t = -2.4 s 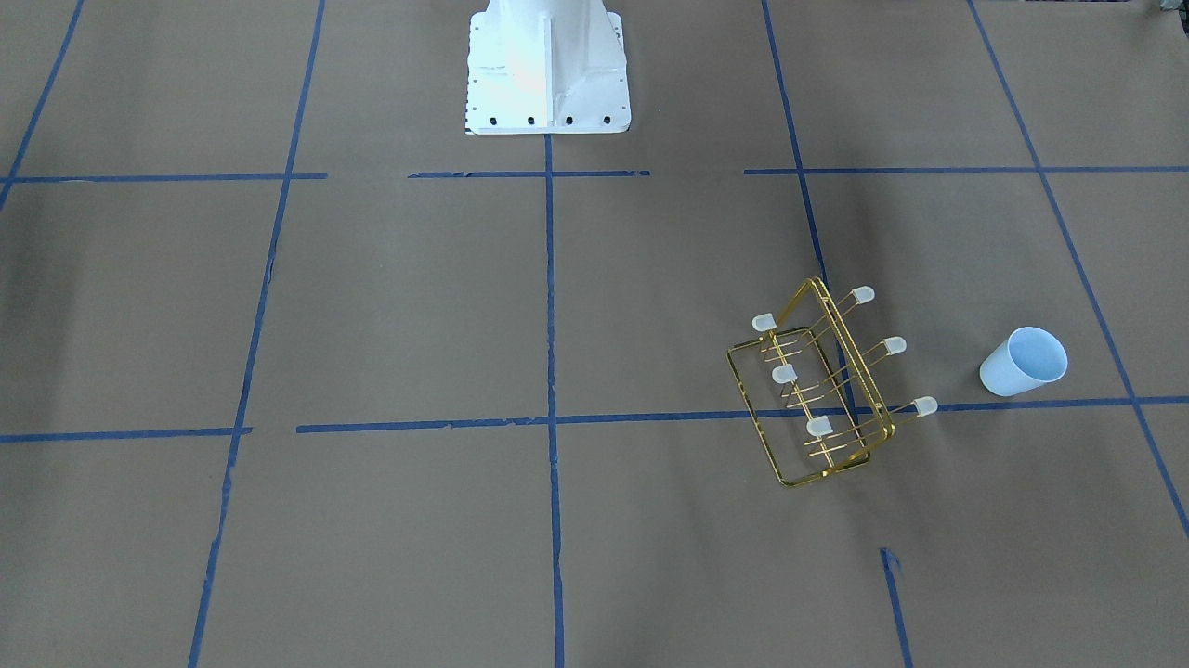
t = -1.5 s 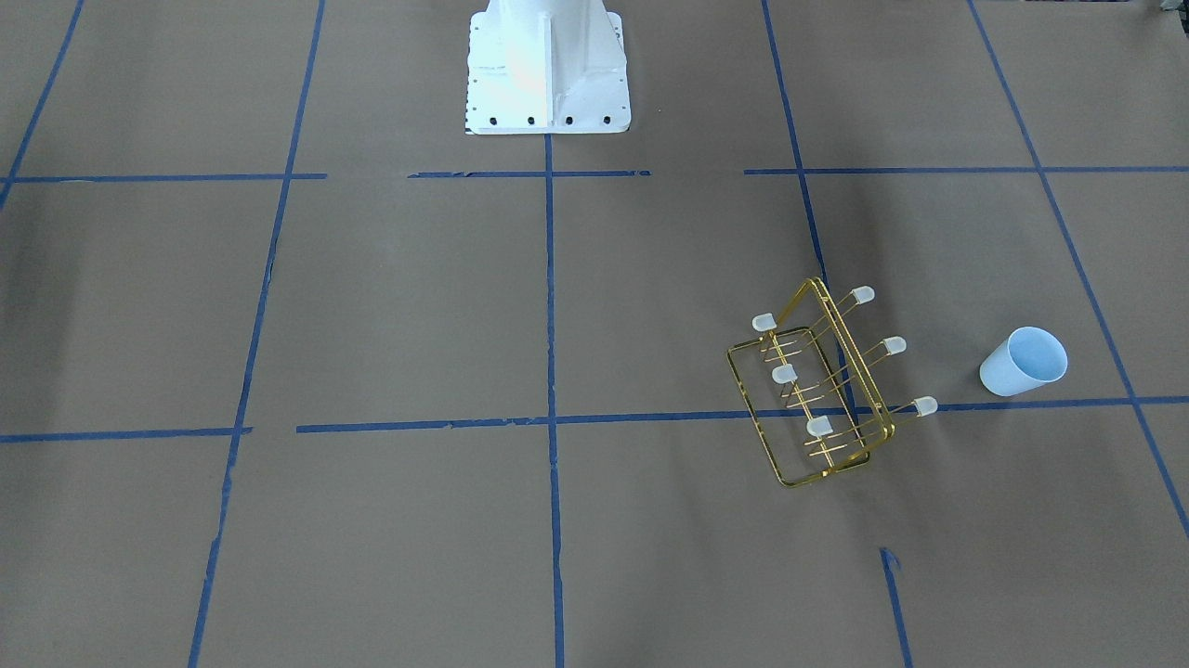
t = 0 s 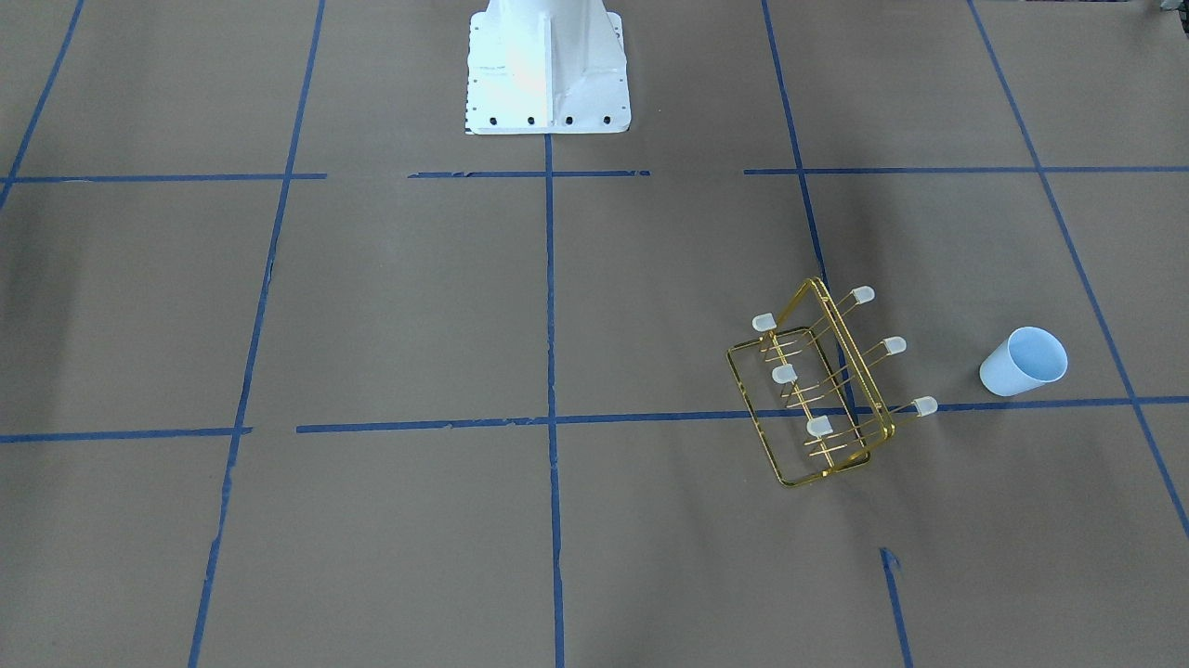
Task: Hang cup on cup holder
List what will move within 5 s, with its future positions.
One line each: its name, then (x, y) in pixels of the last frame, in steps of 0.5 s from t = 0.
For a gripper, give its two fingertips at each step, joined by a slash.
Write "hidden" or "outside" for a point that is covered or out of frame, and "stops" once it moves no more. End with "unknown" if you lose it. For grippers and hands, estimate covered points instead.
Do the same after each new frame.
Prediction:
robot's left gripper: outside outside outside outside outside/(1134, 315) (1123, 322)/(1060, 334) (1082, 317)/(1026, 332) (1071, 307)/(1009, 321) (1059, 305)/(1000, 321) (1056, 314)/(999, 329) (1052, 325)/(996, 340)

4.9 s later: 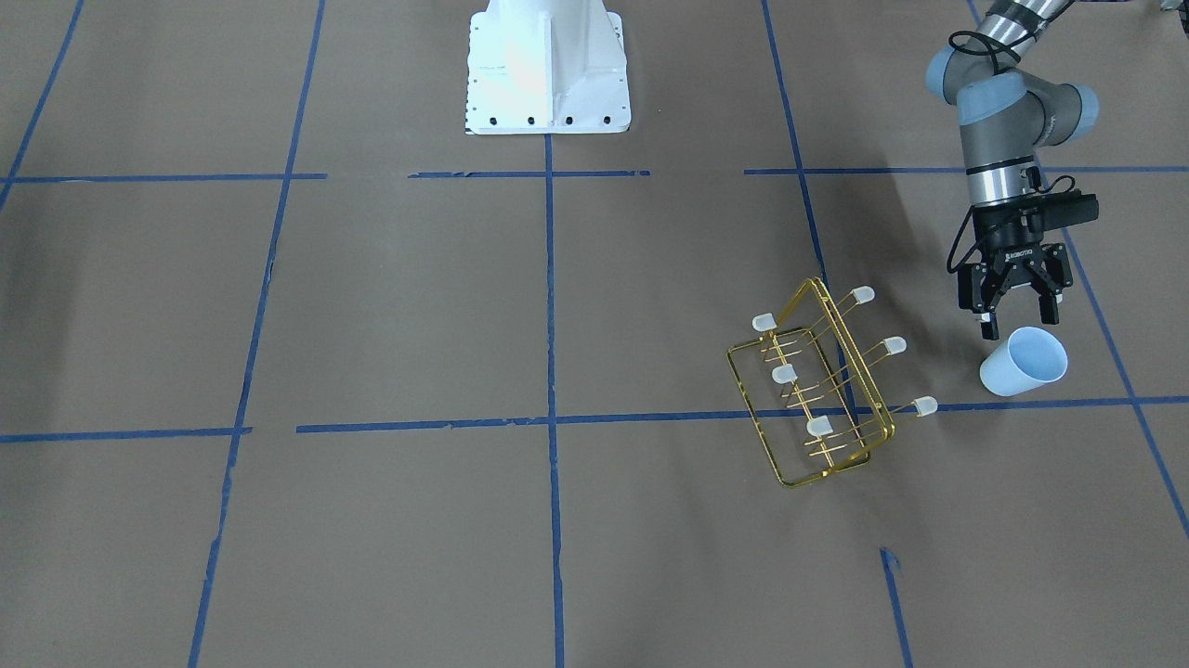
light blue cup: (1024, 362) (1024, 362) (1025, 363) (1030, 366) (1036, 369) (1036, 369) (1035, 369) (1033, 368) (1031, 367) (1030, 364) (1037, 333)
robot's left gripper: (1051, 324)/(995, 339) (1050, 328)/(993, 343) (1047, 339)/(991, 354) (1055, 360)/(998, 375) (1058, 375)/(1001, 391) (1058, 379)/(1001, 395) (1049, 380)/(993, 394) (1037, 381)/(987, 394) (1030, 384)/(987, 394) (1031, 384)/(990, 393) (1041, 364)/(999, 370)

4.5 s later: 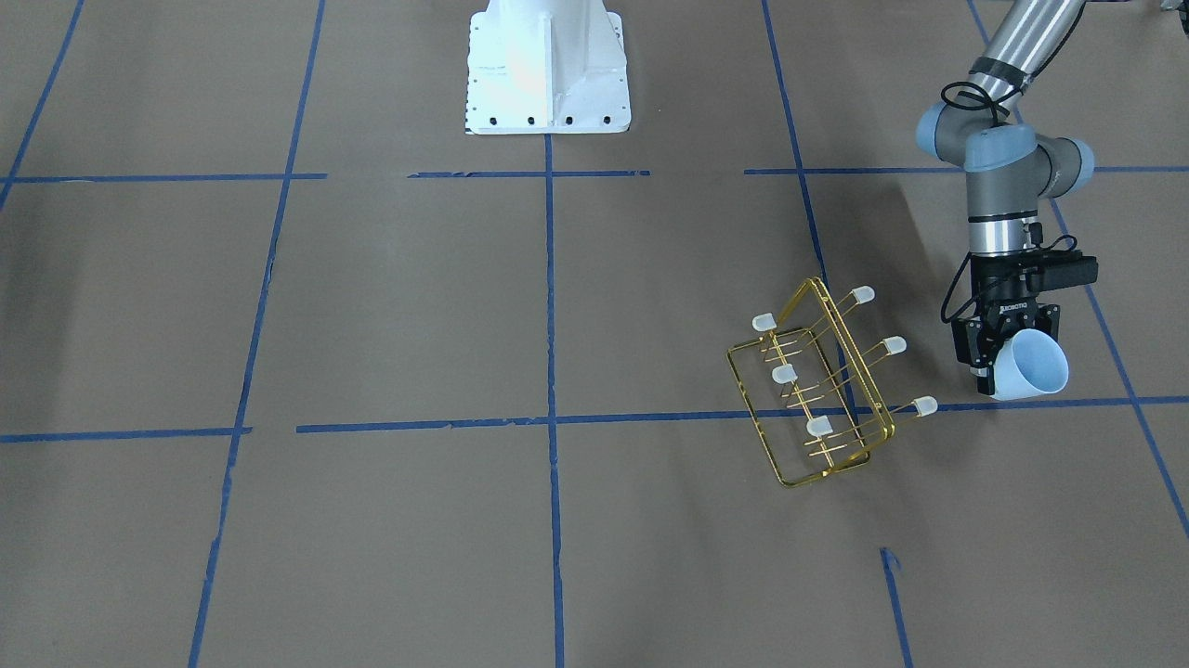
light blue cup: (1029, 366) (1037, 335) (1037, 309) (1020, 296) (1003, 283) (1002, 278) (1010, 274) (1053, 265) (1050, 259) (1012, 265) (969, 272)
robot's left gripper: (1030, 385)/(990, 393) (1040, 366)/(998, 371) (1041, 337)/(993, 338) (1037, 329)/(978, 327) (1037, 317)/(972, 315) (1023, 312)/(963, 310) (1058, 302)/(1015, 307) (1096, 285)/(1076, 295) (1093, 264)/(1093, 276) (1041, 262)/(1055, 273) (992, 273)/(1013, 284)

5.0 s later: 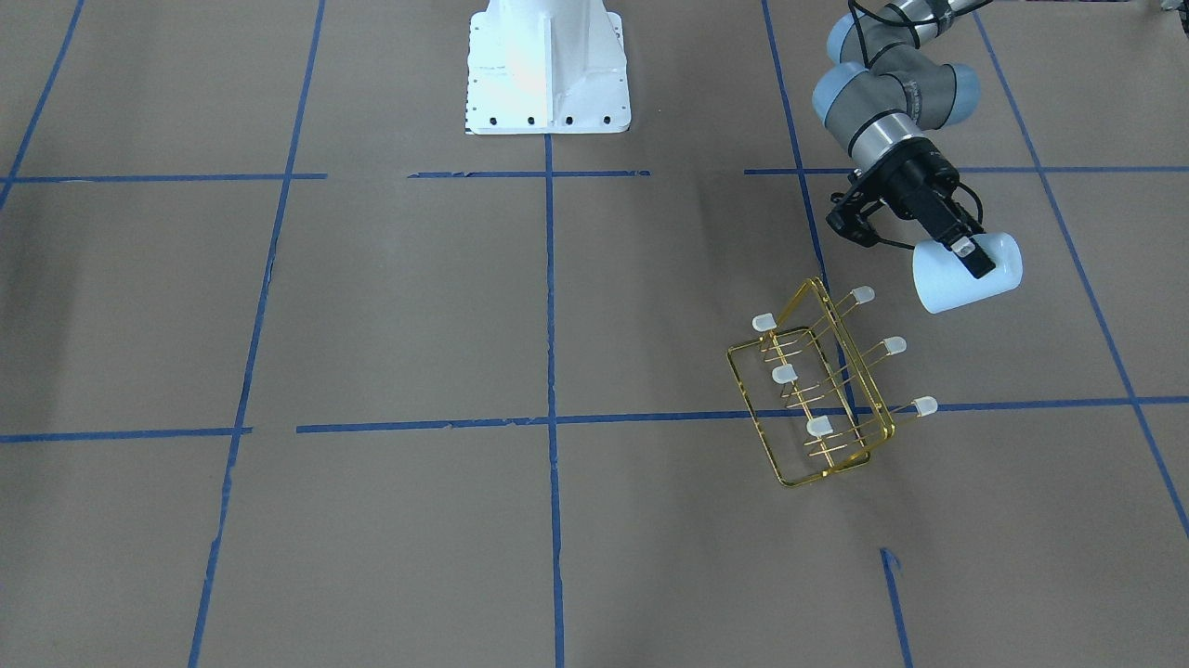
light blue cup: (966, 273) (943, 273) (922, 273) (905, 276) (894, 281) (885, 288) (876, 296) (868, 303) (860, 310) stops
robot's left gripper: (989, 274)/(1011, 285) (965, 284)/(990, 294) (935, 269)/(964, 281) (921, 272)/(951, 283) (903, 285)/(934, 295) (895, 292)/(927, 301) (886, 297)/(918, 306) (881, 301)/(914, 310) (870, 297)/(913, 309) (873, 293)/(917, 306) (911, 270)/(950, 288)

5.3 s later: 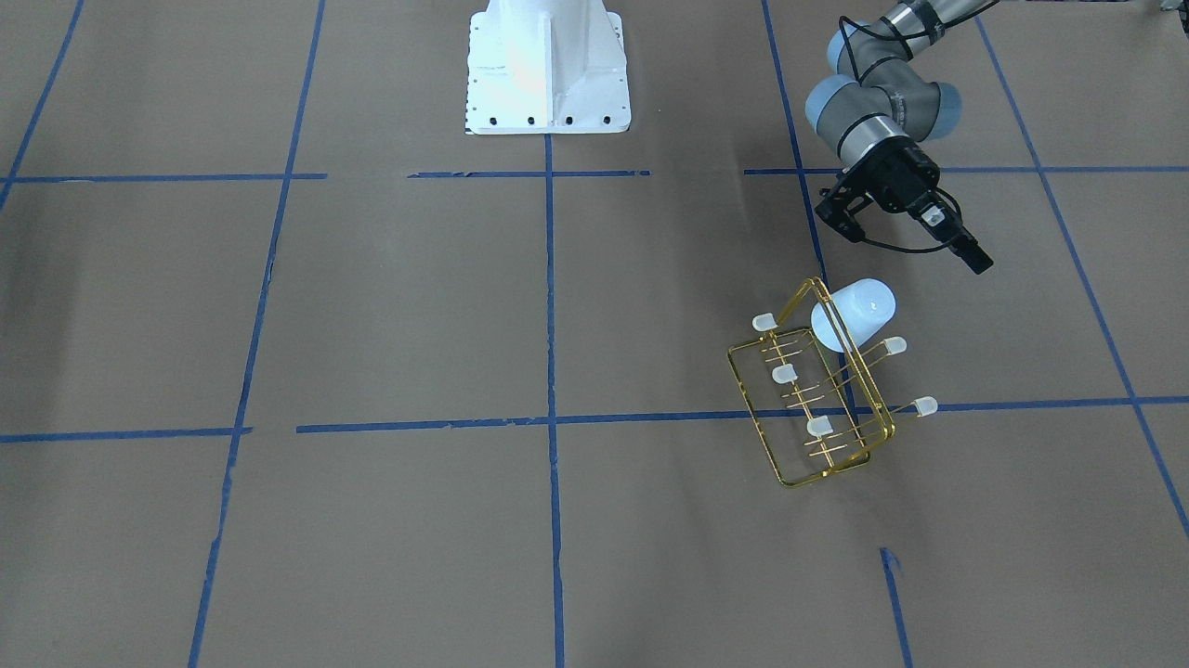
robot's left gripper: (958, 242)/(987, 268) (1031, 203)/(1025, 248) (1082, 184)/(1025, 243) (1069, 206)/(980, 240) (1020, 235)/(941, 233) (1004, 250)/(931, 242) (1006, 271)/(939, 253) (1049, 266)/(987, 252) (1156, 268)/(1087, 262) outside outside

